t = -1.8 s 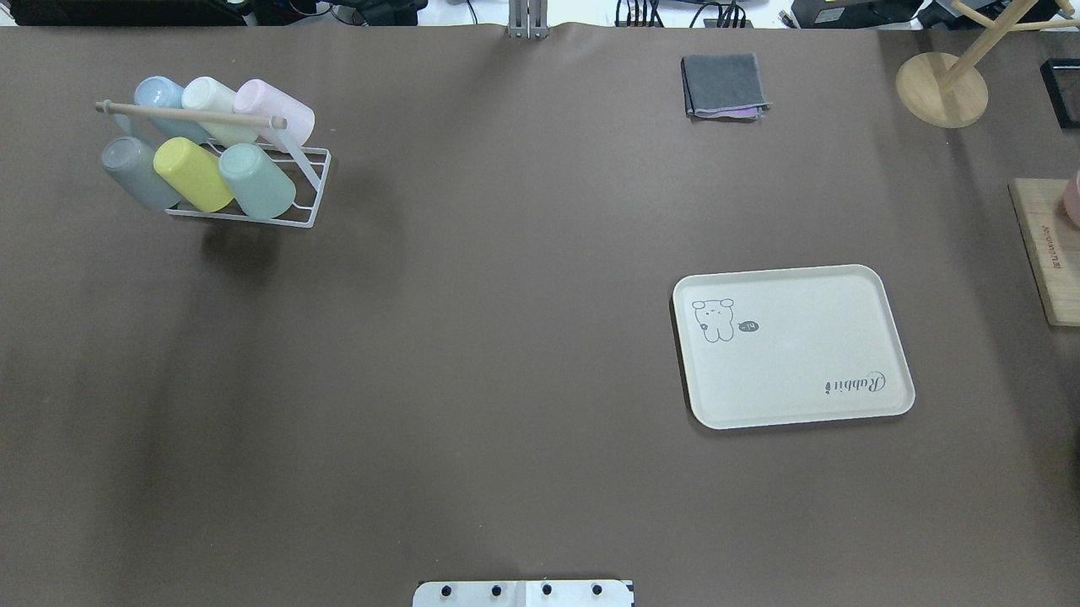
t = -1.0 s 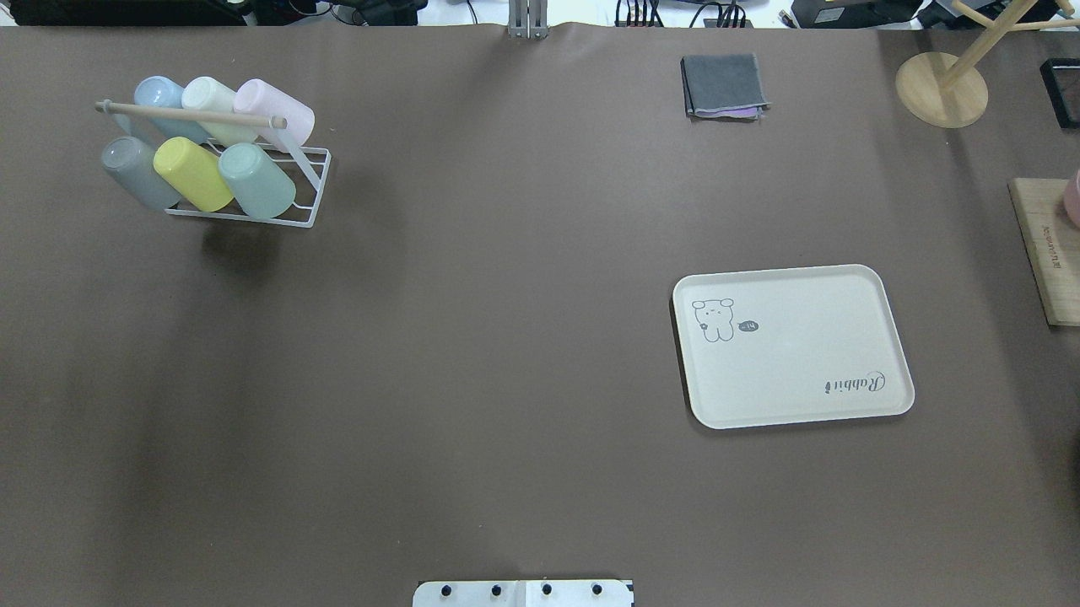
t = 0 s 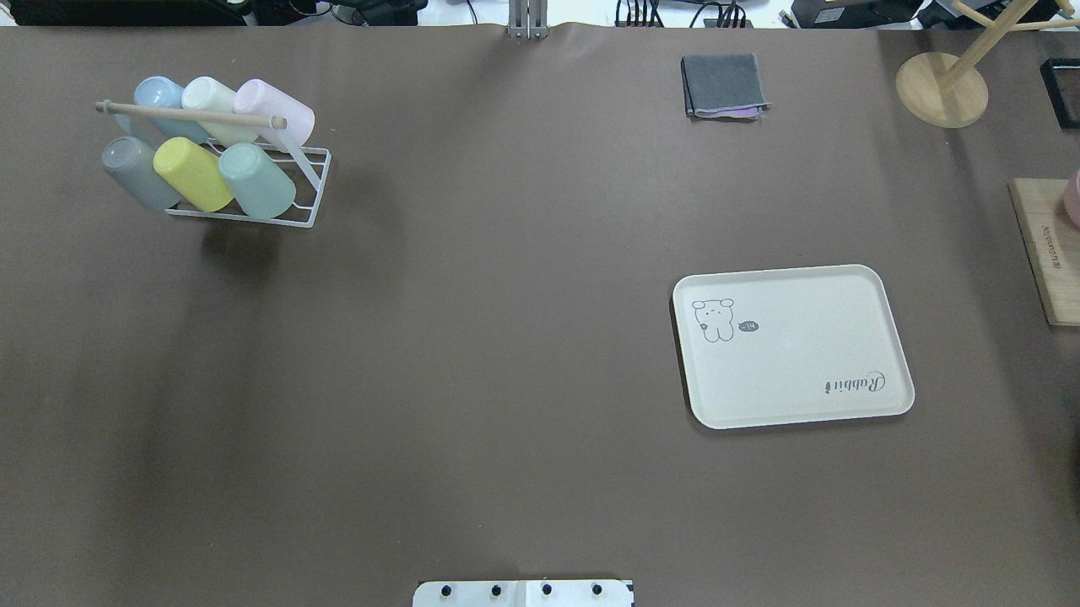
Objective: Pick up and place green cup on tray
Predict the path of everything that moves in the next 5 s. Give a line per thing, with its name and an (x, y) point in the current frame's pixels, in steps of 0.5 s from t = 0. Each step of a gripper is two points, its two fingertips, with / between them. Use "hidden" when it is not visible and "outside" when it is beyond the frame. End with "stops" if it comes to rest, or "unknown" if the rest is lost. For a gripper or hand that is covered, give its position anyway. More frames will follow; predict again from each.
robot's left gripper: outside outside outside outside outside outside outside/(33, 157) (140, 194)/(224, 180) (228, 198)/(302, 230) (291, 201)/(321, 270) (293, 149)/(258, 210)
robot's right gripper: outside outside outside outside outside outside outside (986, 231)/(1049, 232) (916, 270)/(972, 271) (879, 290)/(928, 292) (870, 305)/(915, 306)

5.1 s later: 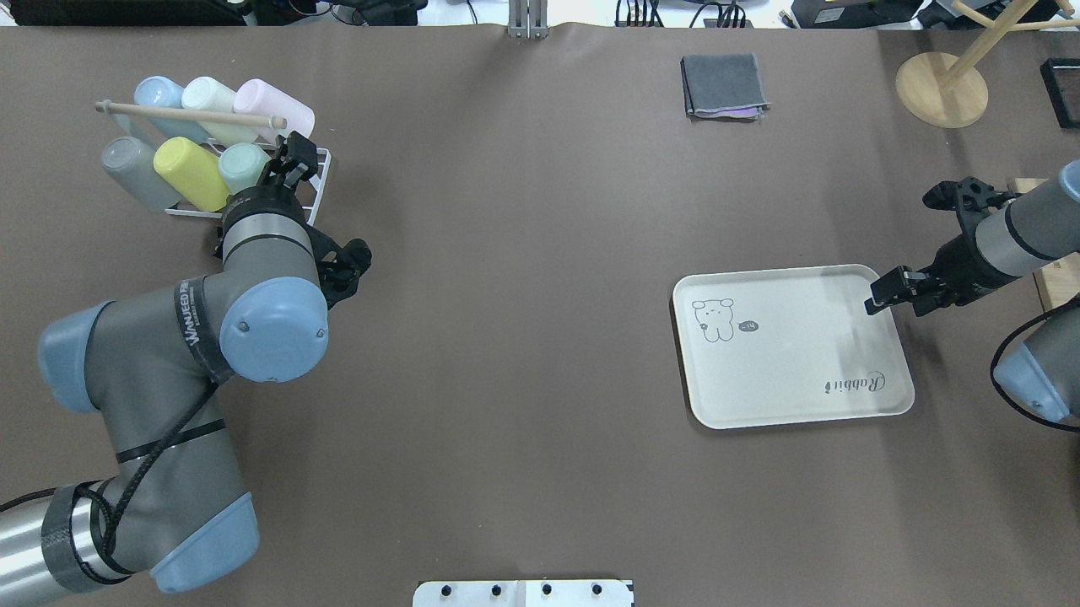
white rabbit tray: (793, 346) (793, 346) (793, 346) (793, 346) (793, 346) (793, 346) (784, 347) (757, 340) (721, 328) (684, 316) (628, 306)
robot's left gripper: (283, 144)/(238, 198) (265, 162)/(204, 199) (283, 192)/(219, 222) (279, 197)/(215, 222) (287, 198)/(223, 222) (296, 188)/(231, 209) (284, 178)/(220, 200) (282, 167)/(218, 190) (283, 160)/(220, 183) (283, 159)/(221, 183) (266, 149)/(220, 167)
robot's right gripper: (869, 308)/(914, 310) (879, 320)/(921, 321) (884, 324)/(916, 324) (880, 323)/(910, 324) (873, 327)/(901, 327) (875, 326)/(892, 326) (877, 324)/(883, 324) (878, 324)/(879, 324) (853, 309)/(855, 309) (802, 299)/(803, 299) (733, 283)/(735, 283)

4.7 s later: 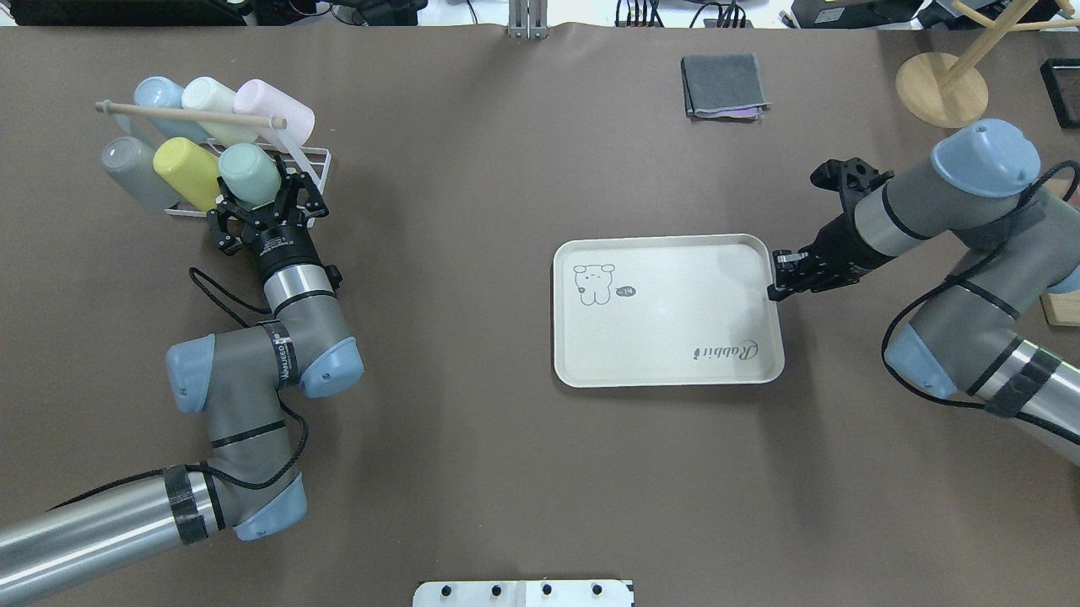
green cup: (251, 177) (239, 160) (233, 145) (230, 132) (228, 113) (280, 124) (345, 146) (427, 187) (494, 230) (512, 273) (517, 287)
white rabbit tray: (668, 310) (598, 303) (541, 308) (494, 320) (500, 325) stops
robot's left gripper: (279, 157)/(221, 179) (260, 140)/(214, 159) (258, 125)/(211, 144) (256, 114)/(206, 133) (259, 94)/(208, 114) (301, 83)/(259, 109) (357, 117)/(340, 156) (420, 164)/(427, 212) (490, 201)/(512, 248) (513, 255)/(534, 298) (523, 278)/(545, 317)
robot's right gripper: (774, 294)/(775, 295) (705, 281)/(706, 281) (645, 300)/(646, 300) (604, 307)/(606, 307) (608, 310)/(610, 310) (614, 309)/(616, 309) (615, 309)/(619, 309) (615, 292)/(659, 297) (686, 263)/(741, 268) (782, 232)/(841, 227) (936, 233)/(998, 219)

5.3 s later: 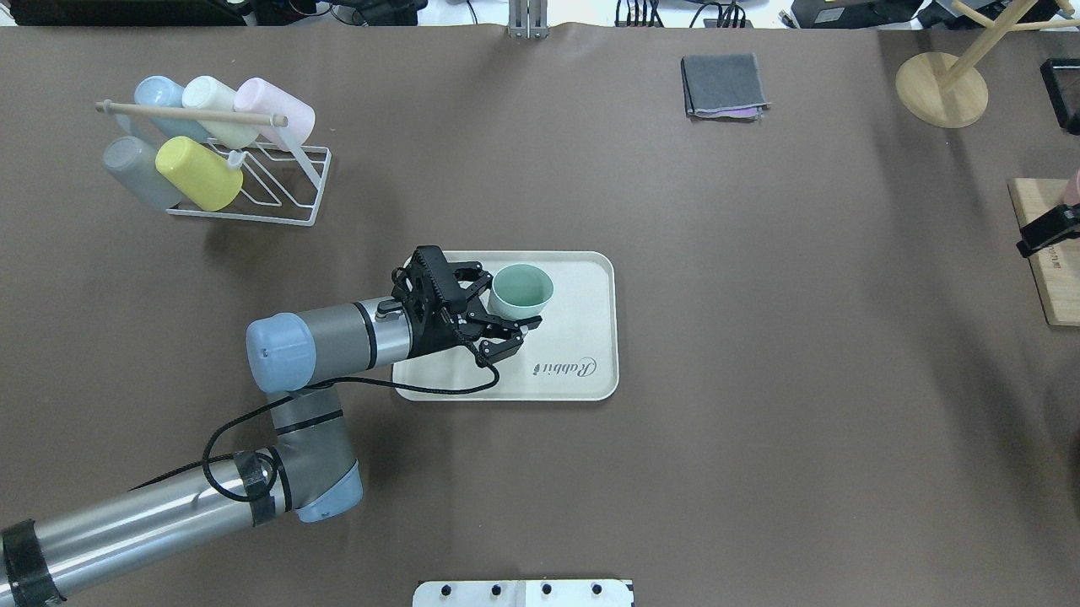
robot's left gripper: (519, 281)/(540, 319) (519, 282)/(541, 319) (519, 281)/(541, 320) (514, 278)/(540, 323) (511, 266)/(542, 316) (540, 220)/(582, 268) (513, 93)/(572, 136) outside/(328, 18) (23, 7)/(94, 25) outside outside
robot's right gripper: (1026, 251)/outside outside outside outside outside outside stops

